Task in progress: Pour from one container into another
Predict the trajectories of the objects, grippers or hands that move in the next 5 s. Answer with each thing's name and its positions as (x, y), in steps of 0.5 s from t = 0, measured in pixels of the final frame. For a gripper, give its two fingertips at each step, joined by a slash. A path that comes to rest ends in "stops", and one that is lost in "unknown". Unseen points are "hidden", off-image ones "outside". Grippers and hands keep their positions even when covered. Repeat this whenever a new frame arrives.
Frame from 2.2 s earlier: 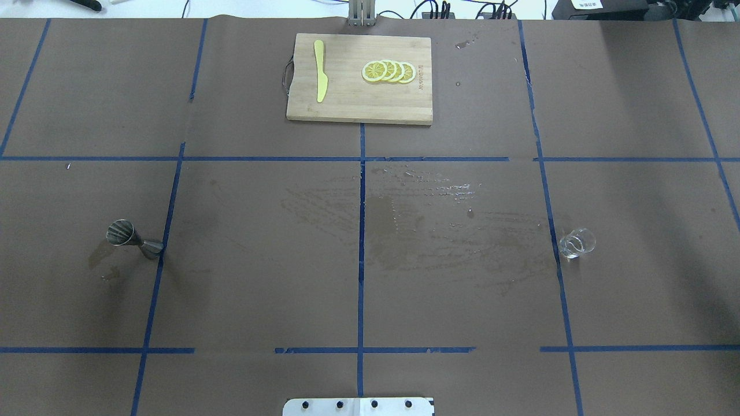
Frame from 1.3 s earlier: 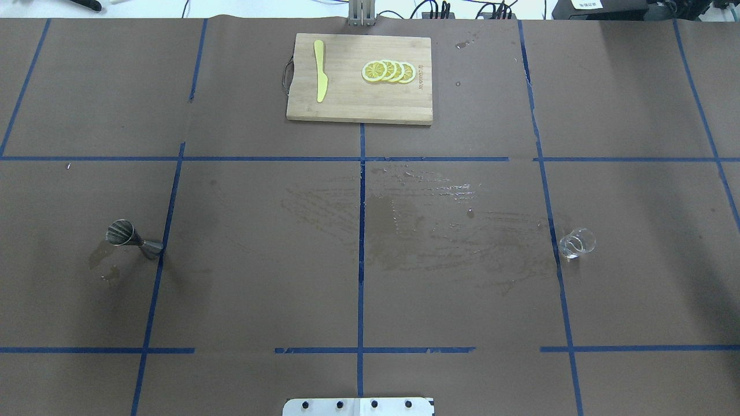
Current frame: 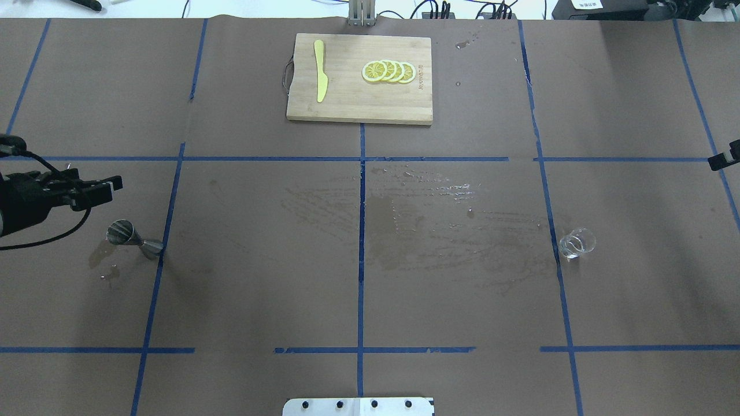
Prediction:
robot's left gripper: (81, 173)/(121, 181) (90, 199)/(135, 203) (85, 217)/(133, 220) (93, 238)/(138, 241) (107, 244)/(151, 247) (122, 242)/(149, 244) (126, 242)/(149, 244) (134, 244)/(158, 246) (133, 240)/(157, 243) (130, 236)/(154, 237) (133, 234)/(155, 235)

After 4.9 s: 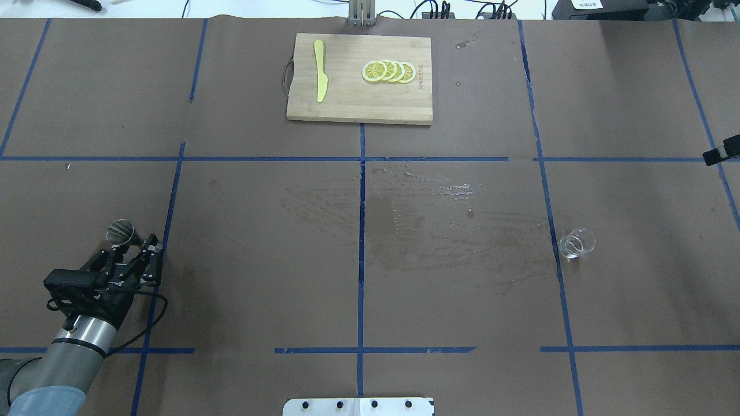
steel double-cone jigger: (133, 239) (135, 239) (140, 230) (146, 216) (193, 214) (212, 215) (216, 202) (227, 191) (239, 181) stops
robot's left gripper: (133, 234)/(156, 236) (137, 233)/(153, 234) (136, 225)/(146, 225) (153, 215)/(162, 215) (201, 213)/(210, 214) (217, 215)/(227, 216) (221, 199)/(231, 201) (236, 185)/(246, 187) (245, 180)/(255, 183) stops
robot's right gripper: (716, 161)/outside (716, 161)/outside (715, 159)/outside (692, 132)/(730, 123) (607, 137)/(652, 116) (544, 185)/(594, 165) (577, 224)/(625, 210) (567, 250)/(616, 243) (561, 269)/(606, 265) stops

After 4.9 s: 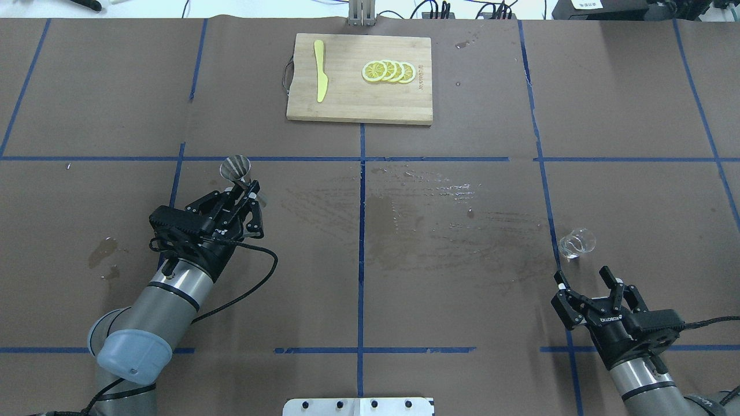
steel double-cone jigger: (242, 179) (242, 179) (242, 179) (242, 179) (242, 179) (242, 179) (242, 179) (249, 180) (269, 183) (294, 186) (308, 189)
small clear glass cup: (576, 244) (576, 244) (576, 244) (576, 244) (576, 244) (574, 244) (568, 230) (539, 213) (466, 192) (403, 172) (387, 154)
robot's left gripper: (246, 180)/(256, 183) (246, 180)/(256, 183) (246, 180)/(256, 183) (245, 180)/(255, 182) (245, 180)/(255, 182) (245, 180)/(255, 183) (245, 180)/(255, 183) (254, 181)/(263, 184) (276, 185)/(286, 188) (302, 188)/(312, 192) (315, 193)/(324, 197)
robot's right gripper: (563, 271)/(607, 268) (557, 266)/(599, 264) (561, 259)/(602, 258) (557, 250)/(598, 250) (548, 245)/(588, 245) (556, 239)/(584, 239) (556, 228)/(579, 227) (511, 203)/(535, 199) (430, 190)/(454, 182) (377, 168)/(402, 157) (368, 160)/(392, 145)

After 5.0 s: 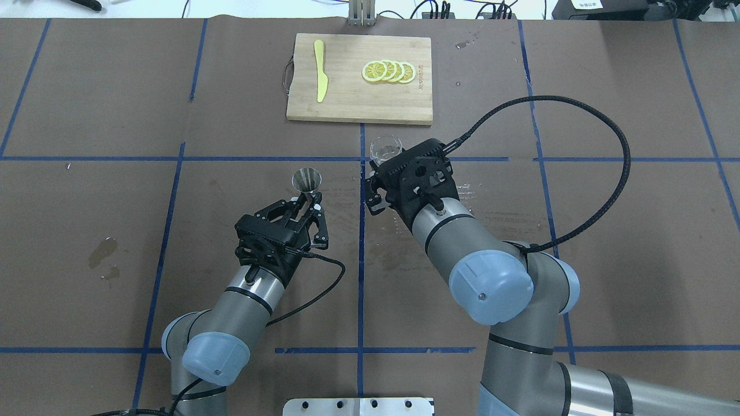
steel double-cone jigger: (309, 190) (325, 189) (335, 188) (344, 188) hidden hidden hidden hidden hidden hidden hidden
robot's left gripper: (315, 193)/(324, 197) (324, 191)/(334, 195) (334, 188)/(344, 192) (342, 186)/(352, 189) (352, 186)/(361, 190) stops
robot's right gripper: (368, 160)/(392, 146) (363, 167)/(386, 150) (366, 172)/(389, 153) (370, 175)/(392, 155) (372, 176)/(392, 154) (372, 174)/(391, 152) (375, 174)/(392, 150) (378, 171)/(393, 145) (384, 166)/(395, 139) (387, 164)/(396, 136) (390, 163)/(398, 134)

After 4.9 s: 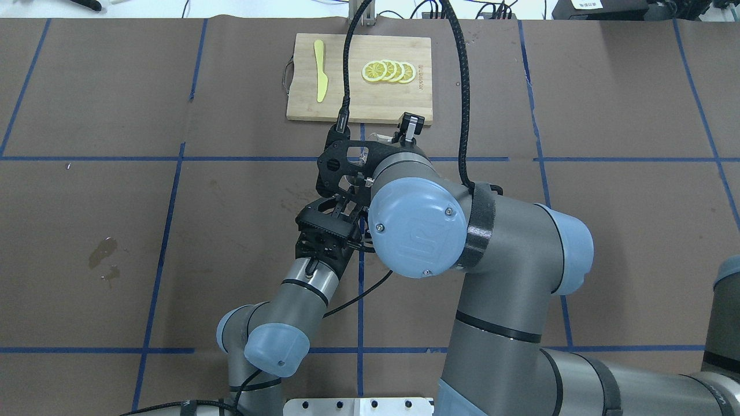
steel double-cone jigger: hidden hidden hidden hidden hidden (347, 179) (337, 169) (312, 159) (273, 146) (230, 129) (228, 127)
small clear glass cup: hidden hidden hidden hidden hidden hidden (456, 148) (485, 151) (531, 163) (571, 182) (577, 200)
robot's left gripper: (356, 185)/(366, 189) (356, 185)/(366, 189) (356, 185)/(366, 189) (356, 185)/(366, 189) (356, 185)/(366, 189) (349, 183)/(359, 187) (338, 171)/(348, 175) (302, 160)/(312, 163) (263, 148)/(273, 151) (229, 133)/(238, 135) (225, 129)/(234, 131)
robot's right gripper: (389, 163)/(397, 135) (392, 161)/(398, 132) (393, 159)/(398, 130) (395, 157)/(398, 127) (388, 155)/(395, 126) (382, 152)/(401, 128) (413, 154)/(440, 142) (486, 156)/(514, 157) (535, 162)/(562, 169) (554, 181)/(580, 189) (564, 207)/(590, 214)

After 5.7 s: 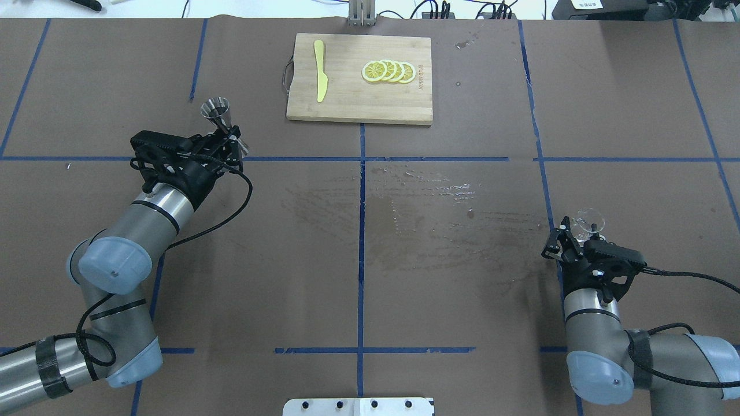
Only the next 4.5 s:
steel double-cone jigger: (224, 124) (226, 123) (227, 122) (227, 121) (222, 124) (170, 147) (119, 171) (84, 193) (82, 207) (68, 199)
small clear glass cup: (585, 225) (580, 234) (576, 242) stops
robot's left gripper: (228, 127)/(237, 129) (229, 126)/(238, 128) (230, 126)/(240, 128) (231, 125)/(240, 127) (231, 125)/(240, 127) (215, 132)/(224, 134) (137, 166)/(147, 167) (89, 196)/(97, 196) (87, 208)/(96, 208) (73, 199)/(83, 199)
robot's right gripper: (570, 221)/(595, 227) (565, 232)/(590, 238) (561, 235)/(586, 241) (562, 238)/(586, 243) (564, 240)/(588, 246) (563, 241)/(587, 246) (562, 239)/(586, 245) stops

